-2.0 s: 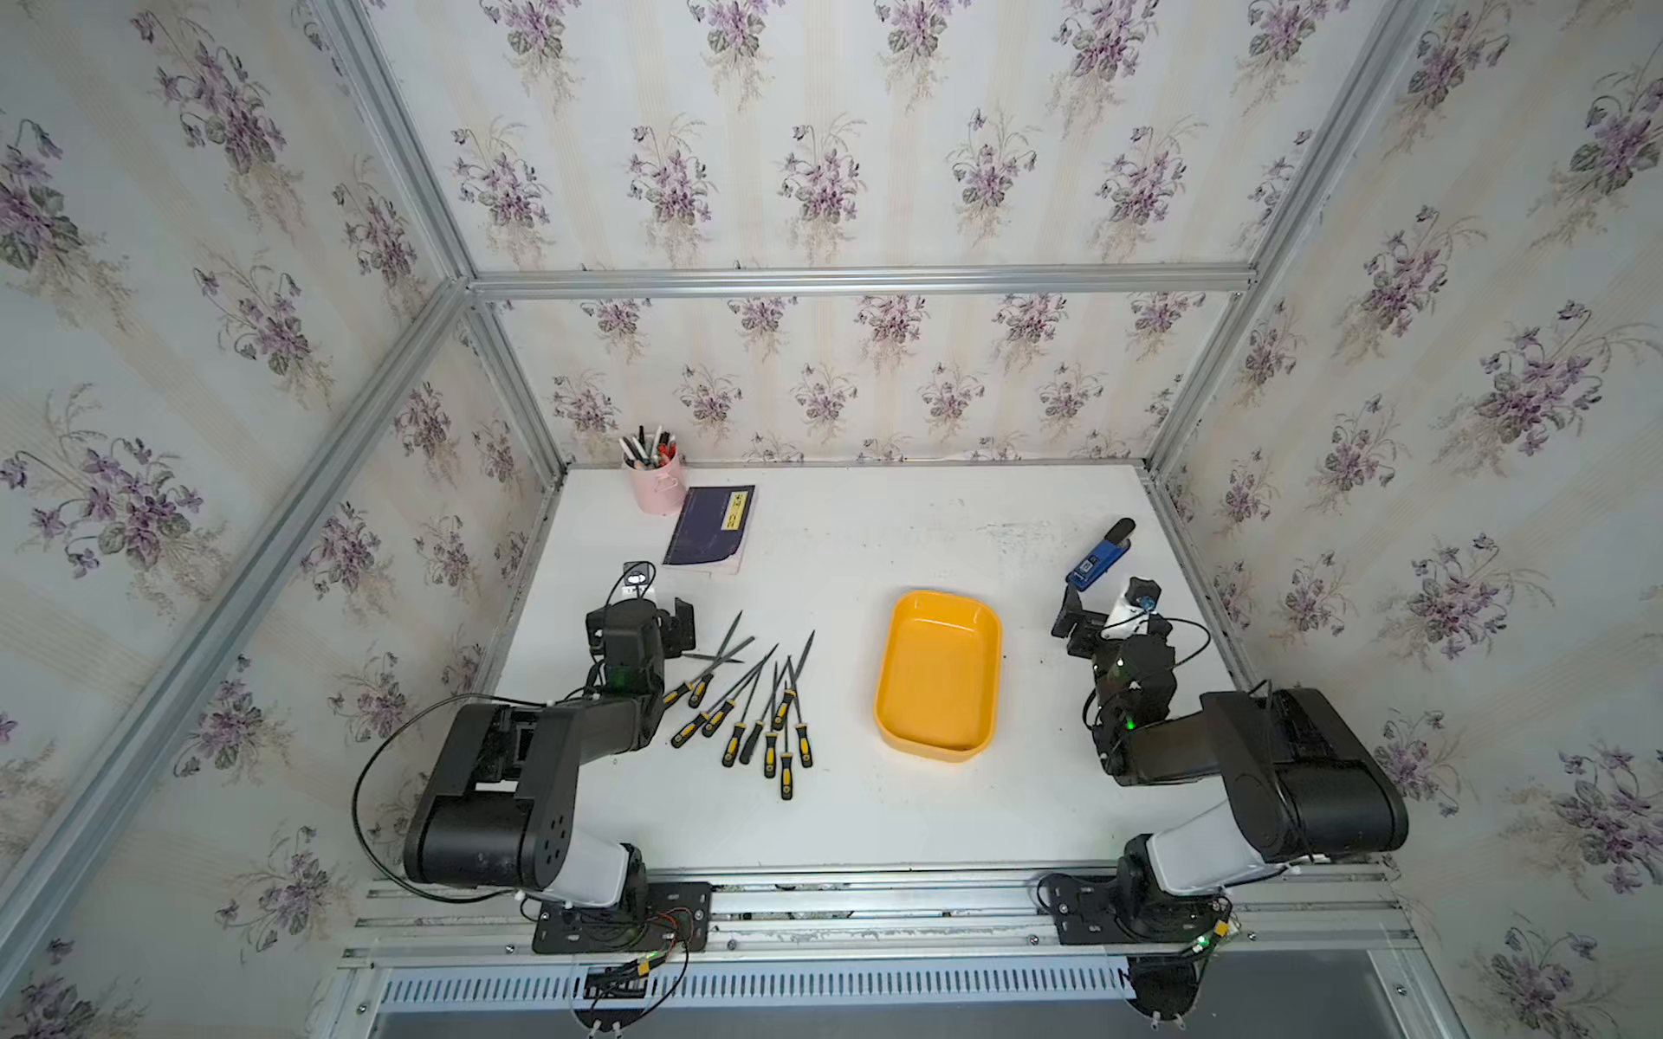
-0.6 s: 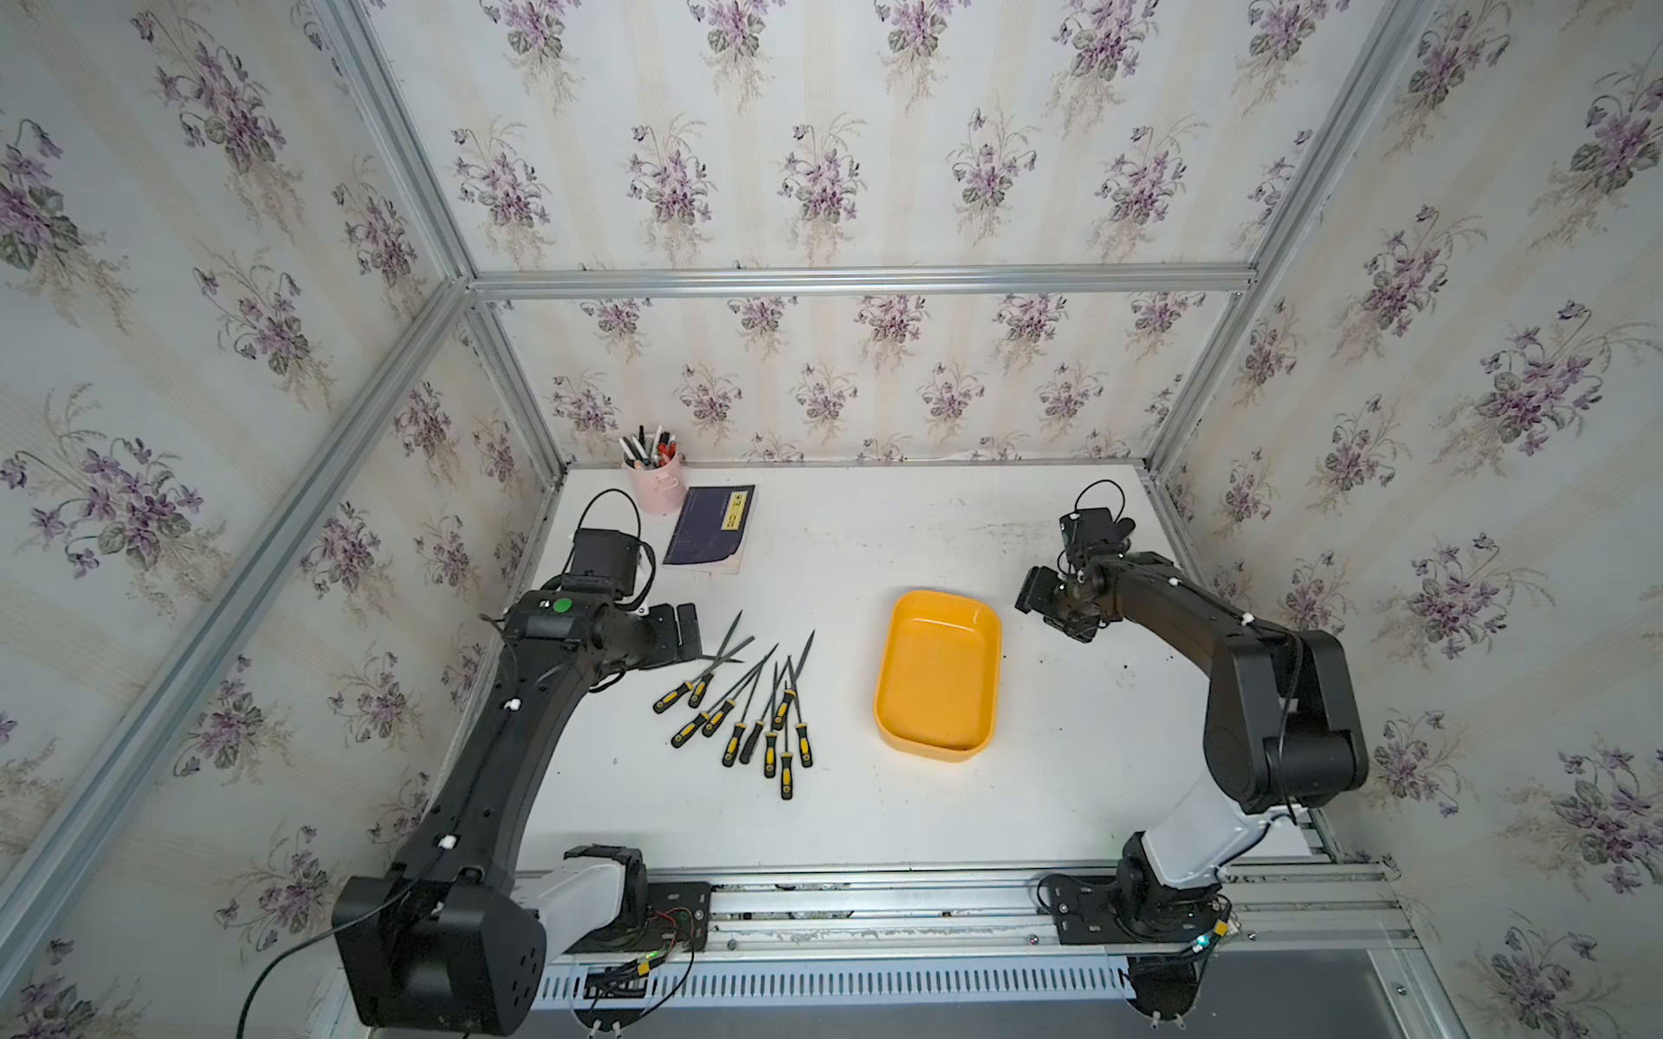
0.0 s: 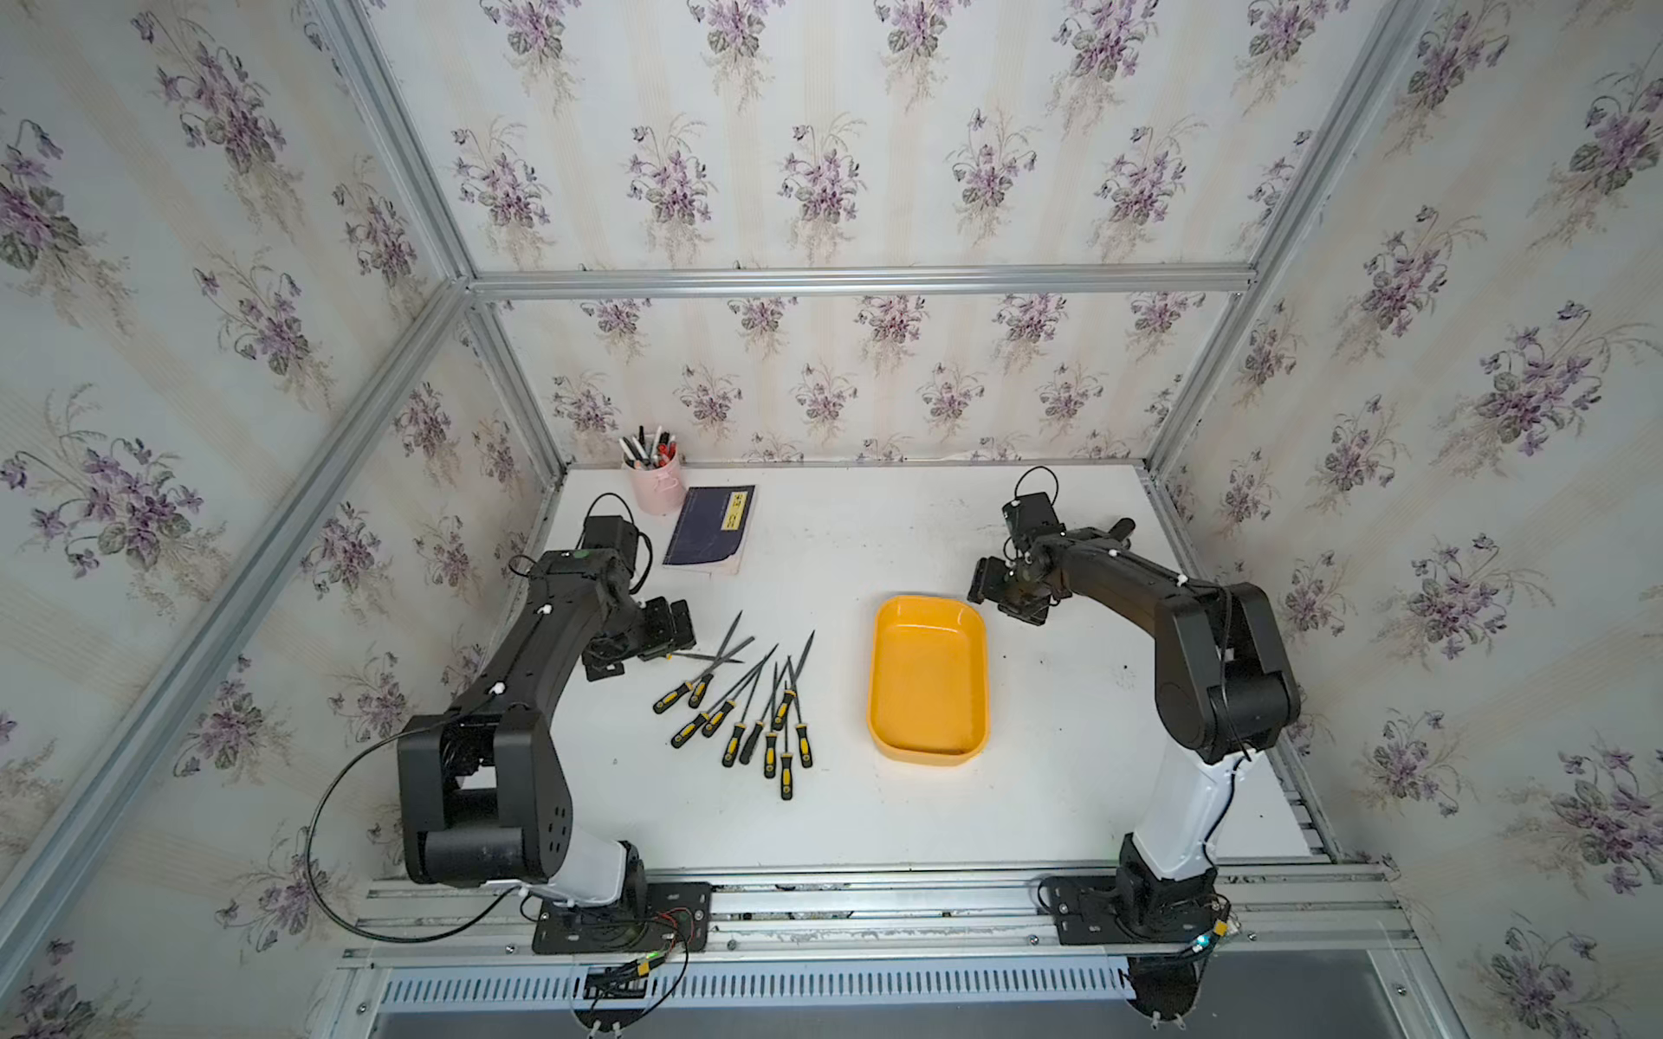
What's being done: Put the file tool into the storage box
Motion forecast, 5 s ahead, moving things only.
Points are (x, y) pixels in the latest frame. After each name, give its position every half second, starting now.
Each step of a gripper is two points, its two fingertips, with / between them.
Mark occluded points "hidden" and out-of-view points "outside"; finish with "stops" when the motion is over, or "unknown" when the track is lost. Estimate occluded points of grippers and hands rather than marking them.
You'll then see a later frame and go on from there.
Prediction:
file with black-yellow handle: (686, 655) (686, 655) (681, 656) (674, 658) (668, 660) (642, 606) (722, 595) (771, 600) (786, 606) (785, 613) (782, 649)
robot's left gripper: (623, 668)/(688, 645) (633, 659)/(678, 622) (650, 663)/(676, 626) (663, 669)/(670, 657) (646, 653)/(651, 644) (611, 602)/(615, 594) (693, 598)/(695, 588) (754, 602)/(755, 592) (770, 609)/(771, 599) (765, 618)/(765, 608) (760, 625)/(760, 610)
robot's right gripper: (970, 596)/(1009, 611) (986, 589)/(1028, 602) (990, 597)/(1032, 609) (989, 600)/(1029, 611) (990, 604)/(1029, 614) (994, 596)/(1033, 606) (923, 557)/(948, 573) (843, 619)/(859, 639) (821, 594)/(837, 616) (814, 574)/(827, 590) (828, 580)/(828, 581)

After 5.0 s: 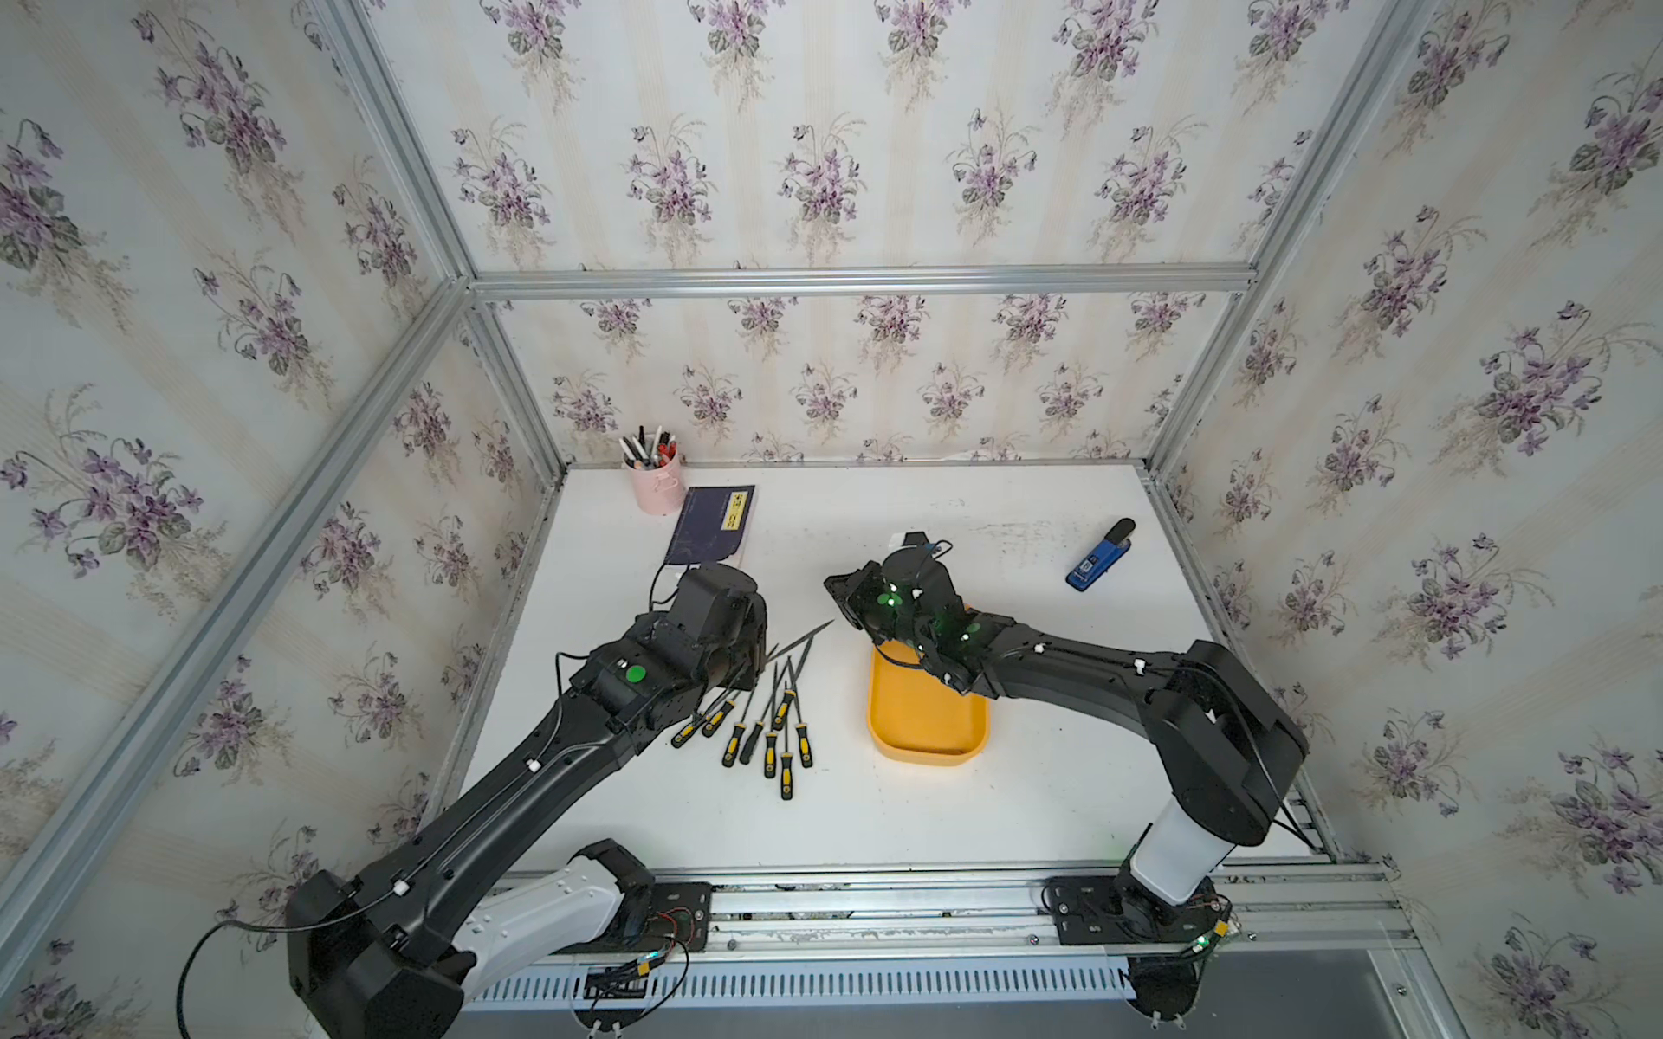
file with black-yellow handle: (782, 649) (793, 707) (793, 707) (793, 707) (793, 705) (793, 698) (793, 691) (791, 687) (790, 672) (804, 653) (824, 651)
robot's left gripper: (760, 625)/(760, 610) (709, 630)/(715, 578) (724, 682)/(780, 674) (732, 679)/(766, 710) (747, 684)/(766, 714) (749, 694)/(762, 715) (761, 689)/(767, 698) (747, 695)/(763, 719) (760, 685)/(766, 692) (784, 658)/(791, 664) (814, 684)/(822, 689)
robot's right gripper: (828, 580)/(828, 581) (858, 555)/(865, 559) (869, 618)/(884, 623) (873, 636)/(887, 640) (871, 643)/(885, 647) (871, 641)/(884, 645) (875, 647)/(887, 651) (879, 651)/(892, 654) (878, 651)/(891, 655) (853, 603)/(871, 610) (847, 610)/(855, 614)

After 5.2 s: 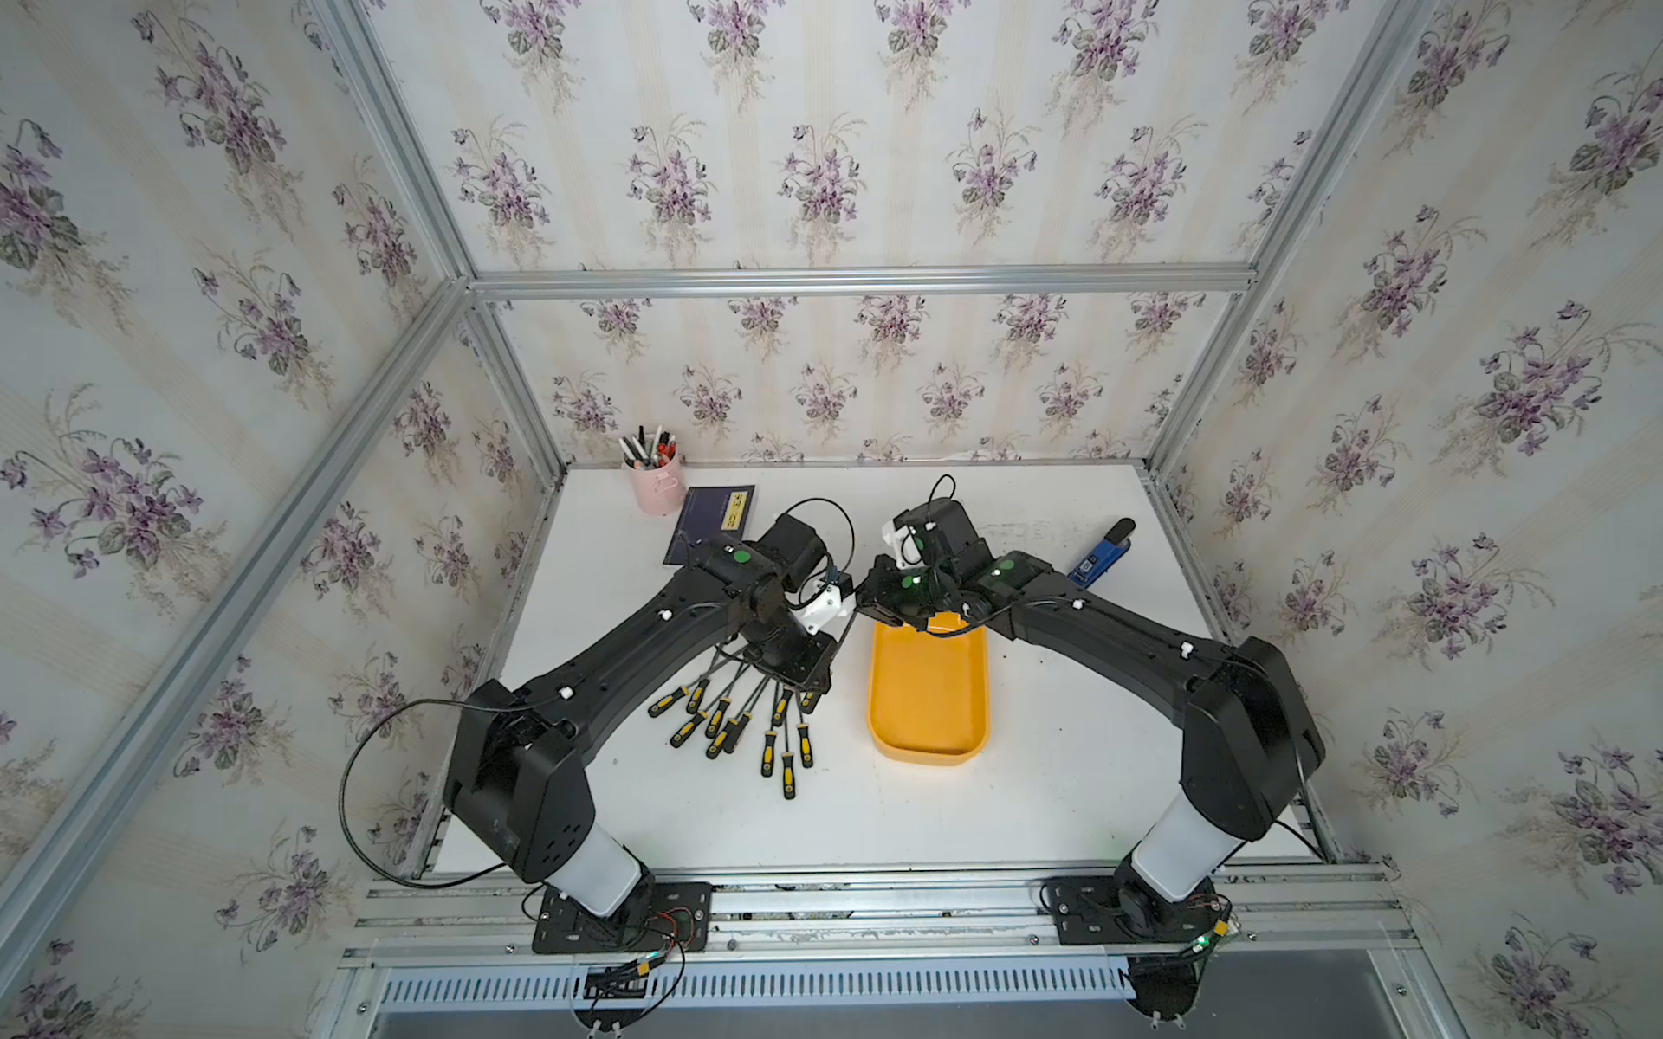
file with black-yellow handle: (831, 655) (907, 668) (967, 682) (968, 701) (964, 711) stops
file with black-yellow handle: (795, 681) (795, 681) (795, 681) (795, 681) (795, 681) (795, 681) (795, 681) (795, 681) (795, 681) (788, 669) (843, 658)
robot's left gripper: (819, 685)/(828, 689) (818, 632)/(871, 643) (799, 634)/(854, 639) (790, 639)/(845, 643) (783, 648)/(838, 651) (780, 652)/(836, 656) (763, 681)/(822, 679) (758, 698)/(802, 700) (768, 700)/(793, 704) (775, 697)/(784, 698) (801, 661)/(811, 663)
robot's right gripper: (847, 602)/(849, 603) (922, 597)/(924, 598) (960, 624)/(961, 625) (958, 655)/(959, 655) (959, 670)/(961, 670) (954, 660)/(966, 662) (944, 615)/(957, 618) (943, 646)/(954, 648) (940, 659)/(950, 661) (937, 658)/(946, 660) (934, 625)/(945, 629)

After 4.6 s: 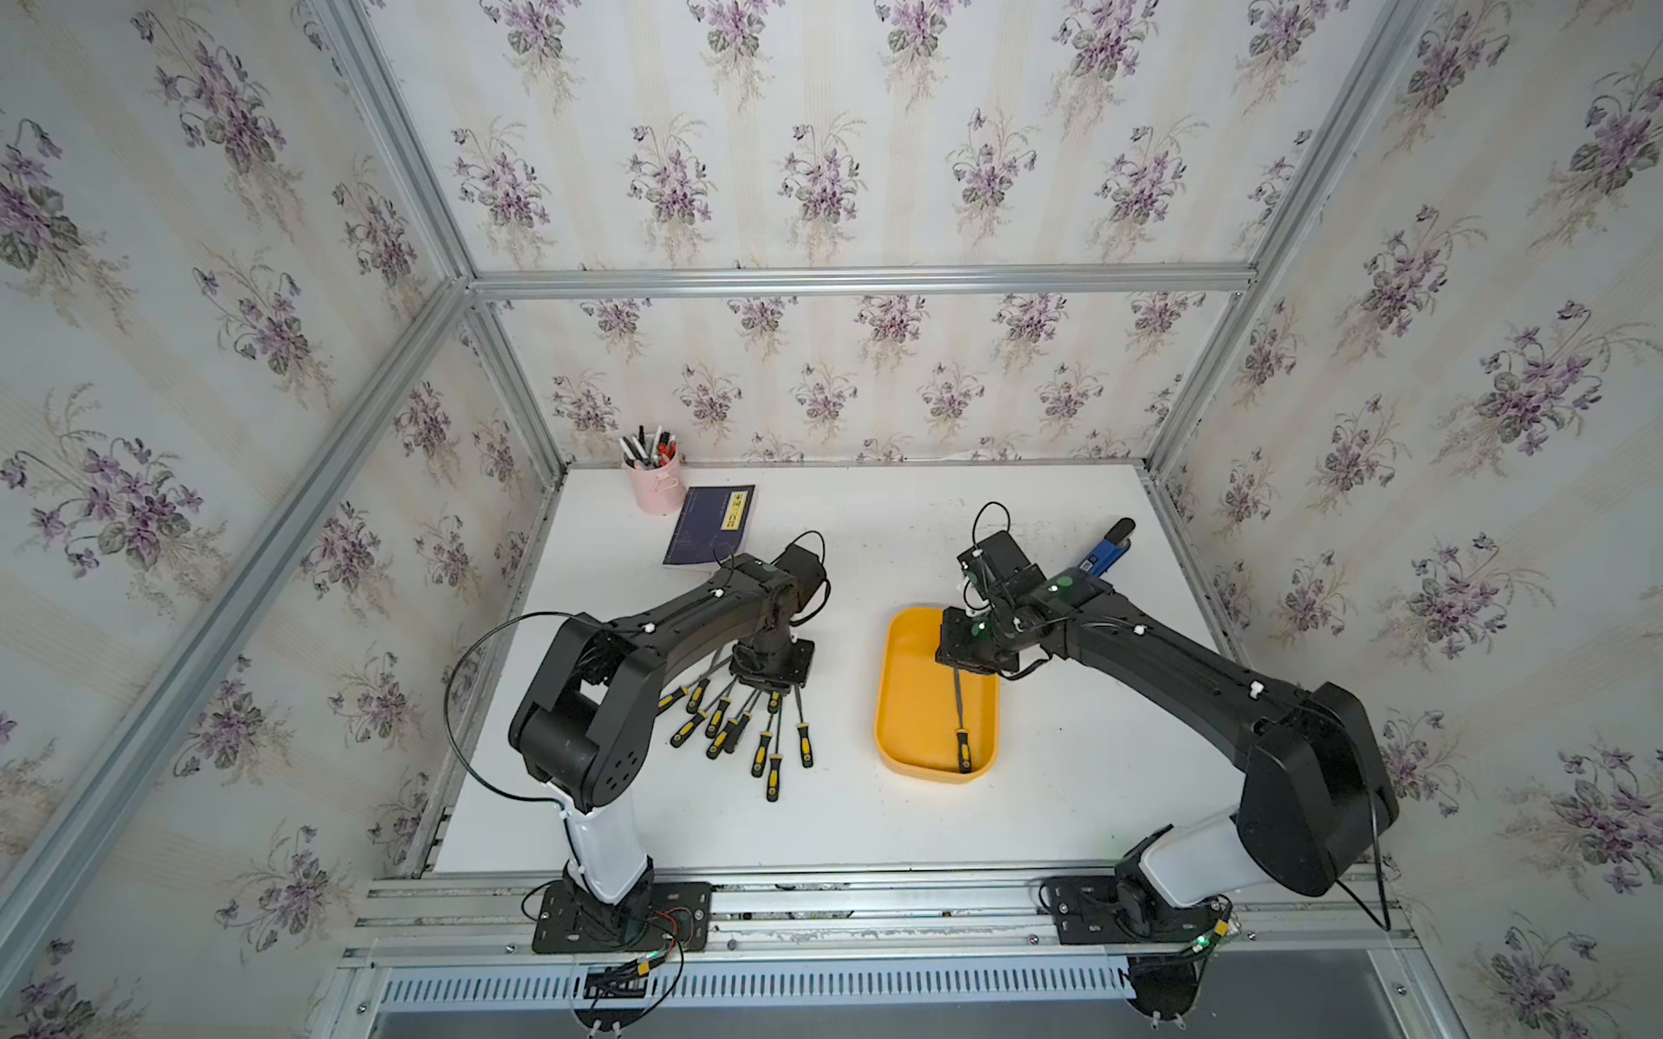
file with black-yellow handle: (787, 665) (857, 657) (909, 655) (923, 660) (922, 660) (931, 665) (946, 684) (951, 704) (951, 713) stops
robot's left gripper: (775, 691)/(785, 693) (825, 660)/(835, 661) (912, 698)/(922, 699) (914, 697)/(924, 698) (915, 697)/(925, 699) (915, 694)/(932, 696) (852, 650)/(912, 650) (831, 662)/(891, 665) (818, 661)/(876, 665) (810, 668)/(869, 673) (796, 663)/(856, 667)
robot's right gripper: (938, 658)/(947, 660) (934, 611)/(945, 615) (914, 619)/(925, 625) (927, 629)/(940, 634) (925, 640)/(938, 645) (925, 630)/(927, 631) (945, 657)/(947, 658) (946, 690)/(948, 690) (951, 700)/(953, 700) (946, 700)/(954, 702) (945, 664)/(962, 667)

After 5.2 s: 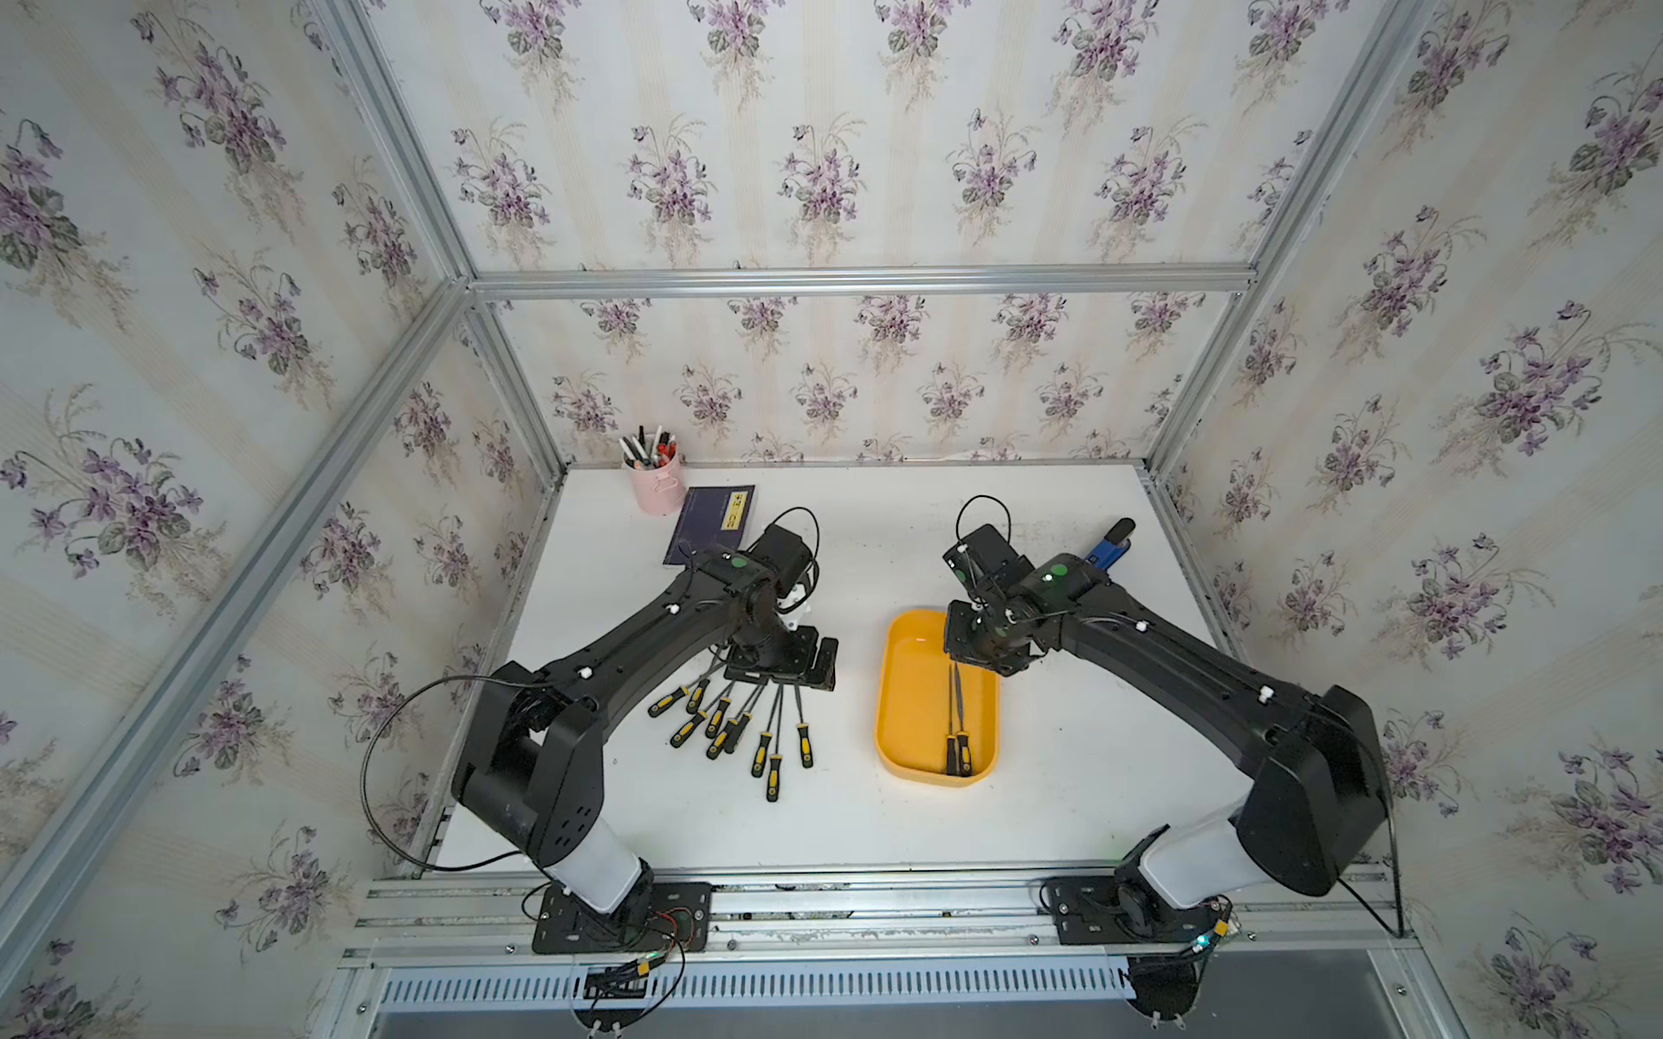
file with black-yellow handle: (798, 712) (798, 712) (800, 712) (805, 712) (819, 700) (870, 648) (902, 655) (906, 658) (916, 669) (930, 699) (938, 717)
robot's left gripper: (768, 682)/(831, 687) (775, 707)/(824, 704) (790, 736)/(833, 731) (799, 751)/(817, 751) (807, 724)/(817, 725) (873, 688)/(882, 688) (897, 695)/(904, 694) (896, 699)/(904, 698) (852, 667)/(901, 653) (814, 677)/(862, 659) (801, 681)/(848, 661)
robot's right gripper: (952, 650)/(970, 654) (940, 667)/(957, 671) (943, 672)/(960, 675) (951, 681)/(967, 684) (946, 674)/(962, 676) (941, 609)/(958, 619) (901, 598)/(916, 607) (902, 606)/(903, 607) (917, 620)/(919, 620) (933, 665)/(935, 665) (934, 675)/(936, 676)

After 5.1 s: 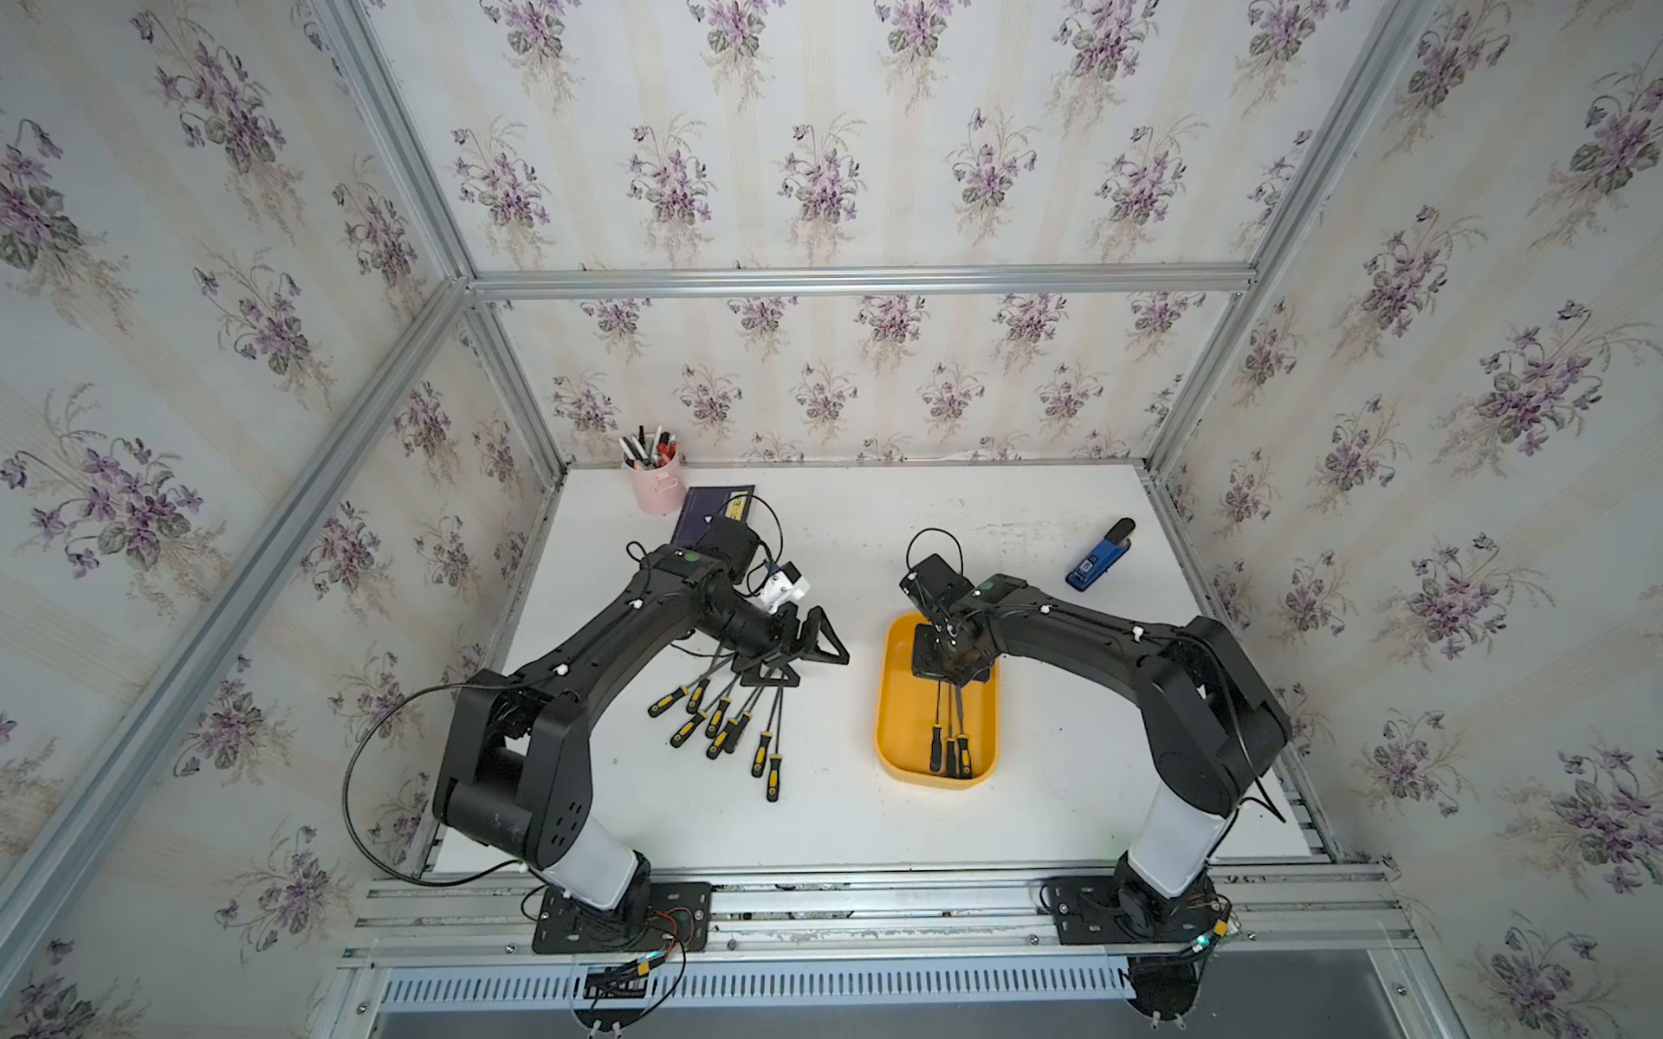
file with black-yellow handle: (777, 745) (777, 745) (777, 745) (777, 745) (777, 745) (777, 745) (777, 745) (776, 745) (775, 737) (803, 703) (868, 660)
robot's left gripper: (800, 681)/(847, 660) (797, 681)/(844, 660) (794, 684)/(841, 664) (793, 686)/(839, 666) (791, 686)/(838, 666) (744, 708)/(803, 696) (754, 778)/(804, 775) (760, 785)/(792, 784) (764, 785)/(774, 785) (791, 743)/(801, 744) (871, 712)/(879, 712)
robot's right gripper: (935, 670)/(937, 671) (937, 673)/(939, 674) (941, 681)/(943, 681) (940, 681)/(943, 681) (931, 658)/(947, 660) (938, 633)/(954, 637) (944, 652)/(959, 655) (954, 664)/(968, 667) (952, 667)/(966, 670) (944, 655)/(958, 658) (905, 610)/(917, 617)

